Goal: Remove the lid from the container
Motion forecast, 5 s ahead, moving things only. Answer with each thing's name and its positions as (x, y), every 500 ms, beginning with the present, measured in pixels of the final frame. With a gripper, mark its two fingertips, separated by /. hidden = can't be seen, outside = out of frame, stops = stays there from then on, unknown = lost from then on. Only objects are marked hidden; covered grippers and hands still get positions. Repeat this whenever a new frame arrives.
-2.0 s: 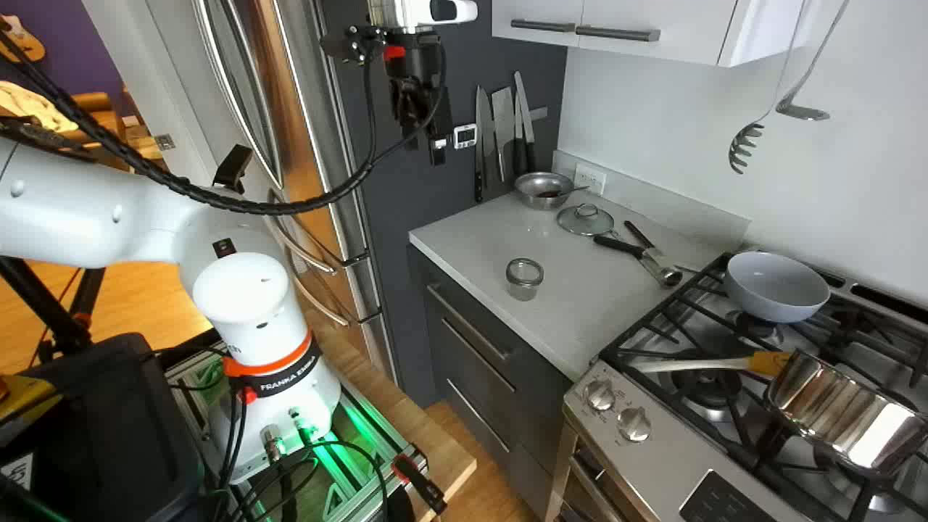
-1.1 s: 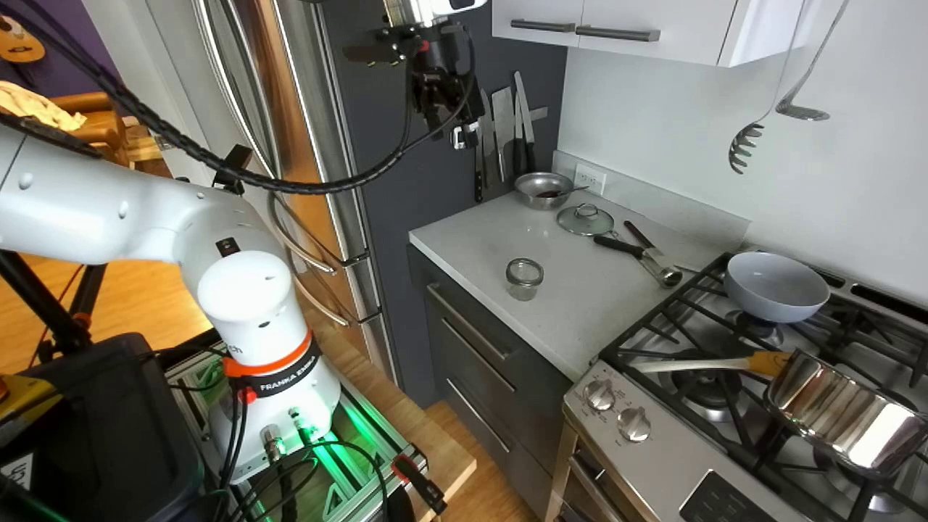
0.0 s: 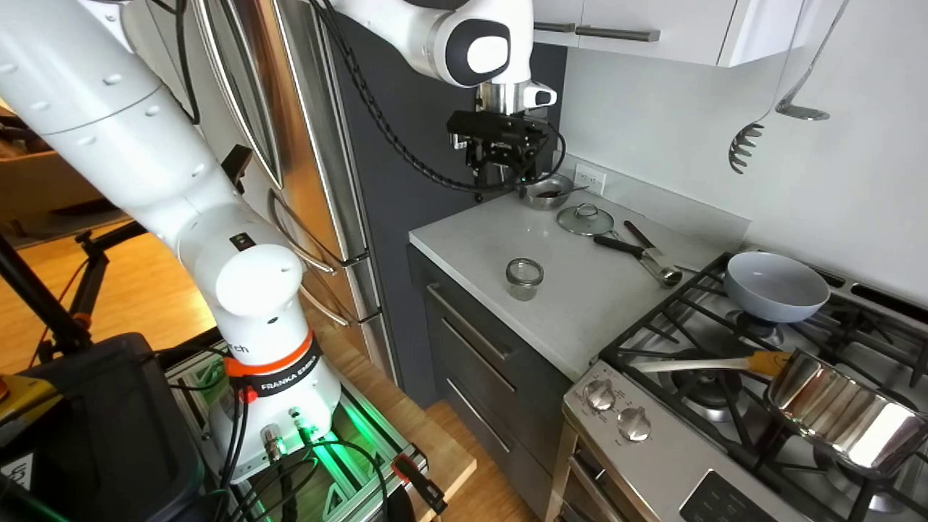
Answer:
gripper: (523, 197)/(485, 189) (535, 218)/(496, 211) (532, 220)/(494, 213) (526, 246)/(490, 239) (527, 260)/(493, 252) (532, 266)/(498, 256) (526, 269)/(501, 260) (519, 268)/(507, 263) (514, 267)/(511, 266) (515, 267)/(512, 266) (520, 261)/(517, 260)

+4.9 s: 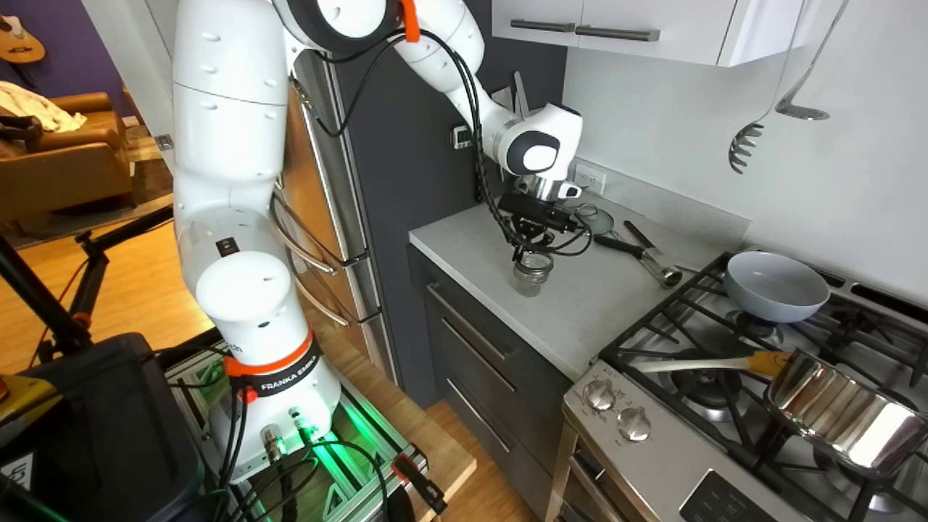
round metal jar lid: (534, 261) (535, 254) (526, 237) (521, 233) (522, 236) (522, 234) (521, 242) (521, 250) stops
gripper: (520, 262)/(517, 261) (521, 257)/(518, 256) (515, 238)/(512, 237) (506, 234)/(503, 233) (510, 241)/(507, 240) (510, 238)/(508, 237) (508, 245)/(505, 245) (509, 253)/(506, 252) (515, 253)/(501, 250) (525, 235)/(495, 230) (533, 225)/(499, 221)

